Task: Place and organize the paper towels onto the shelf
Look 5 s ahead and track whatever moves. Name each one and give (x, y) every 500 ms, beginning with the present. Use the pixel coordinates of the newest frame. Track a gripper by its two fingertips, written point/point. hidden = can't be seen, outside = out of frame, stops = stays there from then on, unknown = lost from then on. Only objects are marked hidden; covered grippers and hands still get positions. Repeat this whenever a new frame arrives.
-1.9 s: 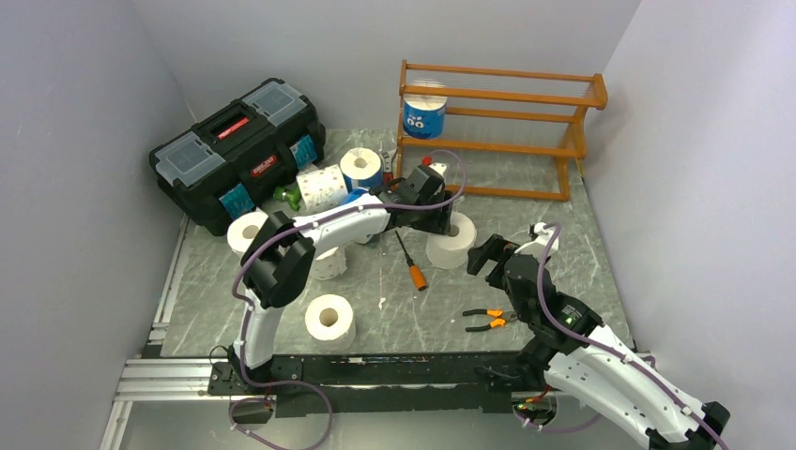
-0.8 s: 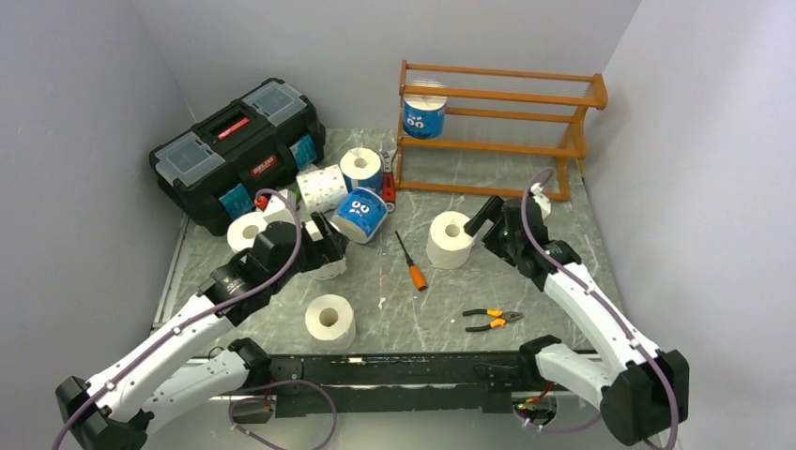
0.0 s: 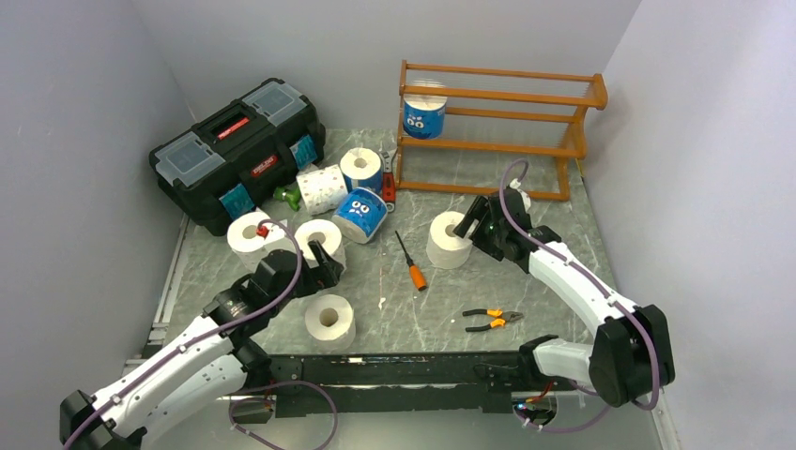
white paper roll: (450, 240) (450, 240) (450, 240) (455, 220) (456, 172) (457, 113) (457, 66) (445, 65) (442, 60) (440, 58) (437, 56)
robot's right gripper: (456, 230)/(480, 245) (456, 233)/(475, 245) (459, 233)/(472, 240) (466, 212)/(480, 219) (467, 186)/(481, 195) (470, 104)/(482, 115) (470, 63)/(482, 74) (457, 62)/(469, 73) (456, 54)/(467, 65) stops

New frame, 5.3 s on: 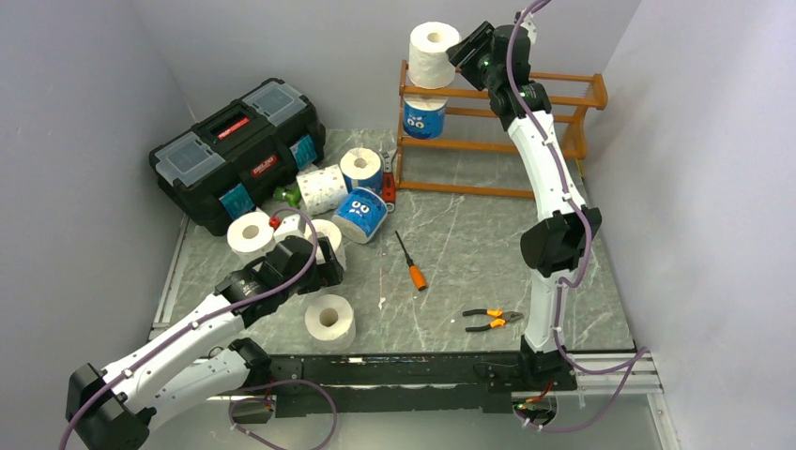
robot's left gripper: (307, 277)/(341, 269) (307, 276)/(341, 268) (308, 275)/(341, 267) (308, 276)/(341, 268) (309, 276)/(342, 269) (309, 276)/(342, 268) (295, 273)/(328, 264) (278, 275)/(313, 261) (286, 287)/(322, 281) (295, 315)/(330, 312) (295, 325)/(327, 320)
robot's right gripper: (450, 51)/(464, 66) (445, 62)/(462, 77) (472, 57)/(480, 67) (471, 61)/(473, 64) (456, 57)/(457, 60) (457, 75)/(459, 78) (468, 102)/(484, 115) (432, 205)/(459, 216) (425, 255)/(450, 259) stops

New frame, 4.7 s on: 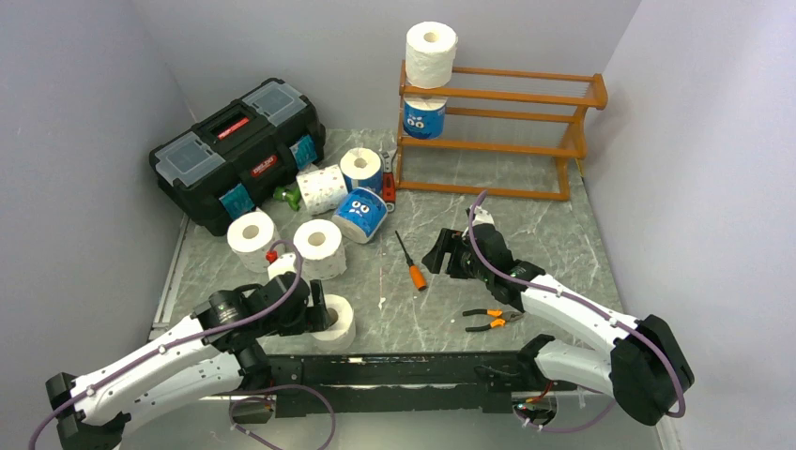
white paper roll: (330, 322) (330, 322) (340, 314) (376, 287) (415, 265) (431, 247) (442, 236) stops
robot's left gripper: (294, 323)/(329, 319) (301, 323)/(325, 319) (312, 317)/(323, 317) (363, 274)/(375, 276) (403, 259)/(414, 262) (442, 225)/(452, 228) (427, 225)/(437, 228) (407, 216)/(440, 224) (327, 248)/(363, 249) (303, 266)/(336, 261) (302, 272)/(335, 266)
robot's right gripper: (424, 259)/(448, 262) (424, 259)/(448, 262) (426, 256)/(450, 259) (442, 252)/(469, 256) (461, 254)/(490, 262) (481, 251)/(509, 263) (481, 252)/(512, 265) (471, 243)/(502, 257) (464, 228)/(489, 246) (453, 226)/(475, 241) (449, 225)/(469, 239)

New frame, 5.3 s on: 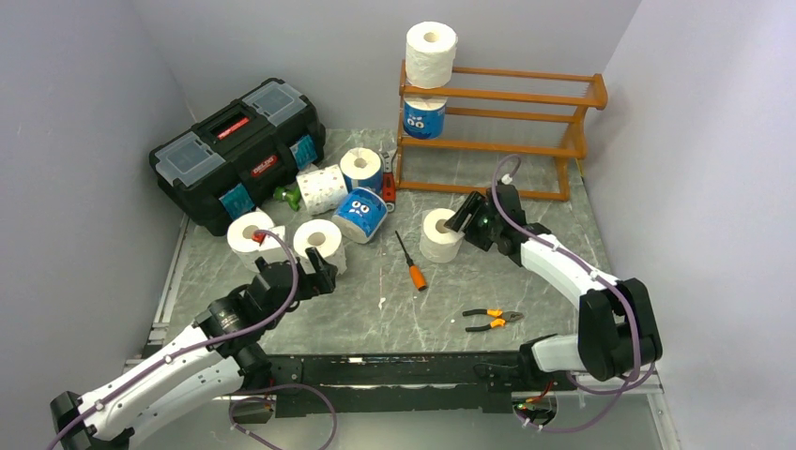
white paper roll: (442, 236) (441, 234) (444, 229) (460, 191) (483, 134) (499, 92) (501, 75) (495, 66) (489, 64) (483, 62) (480, 61)
robot's right gripper: (446, 224)/(464, 236) (449, 227)/(461, 234) (454, 222)/(464, 228) (473, 184)/(484, 192) (503, 126)/(512, 139) (517, 94)/(524, 108) (513, 77)/(520, 91) (507, 70)/(514, 83) (500, 64)/(506, 77) (494, 64)/(500, 77) (492, 62)/(497, 75)

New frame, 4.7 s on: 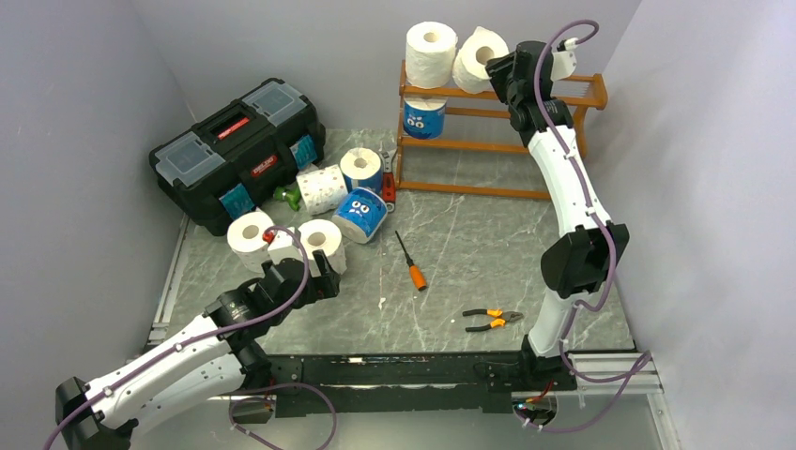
robot's right gripper: (492, 63)/(498, 75) (492, 62)/(497, 75) (492, 62)/(498, 74) (497, 65)/(501, 77) (494, 62)/(500, 78) (492, 54)/(501, 77) (494, 60)/(508, 86) (540, 54)/(544, 70) (521, 69)/(523, 76) (497, 68)/(499, 74) (502, 79)/(505, 87)

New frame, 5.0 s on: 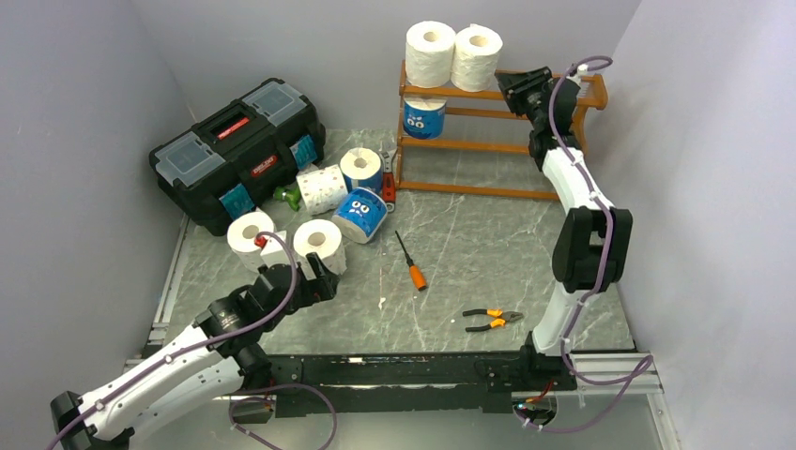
white paper roll: (321, 249) (321, 249) (321, 249) (321, 249) (321, 249) (322, 249) (328, 250) (361, 255) (385, 280) (389, 286) (389, 286)
robot's left gripper: (305, 283)/(337, 276) (284, 277)/(317, 265) (280, 260)/(314, 244) (290, 264)/(322, 246) (286, 260)/(316, 240) (298, 257)/(317, 243) (303, 253)/(312, 247) (330, 247)/(341, 244) (367, 268)/(378, 269) (367, 272)/(391, 275) (341, 266)/(373, 268)
robot's right gripper: (499, 75)/(501, 82) (521, 96)/(532, 119) (444, 197)/(467, 209) (444, 251)/(466, 260) (443, 257)/(463, 265) (443, 258)/(463, 267) (447, 260)/(467, 268) (452, 249)/(477, 257) (430, 255)/(458, 257) (412, 275)/(439, 271) (401, 270)/(430, 264)

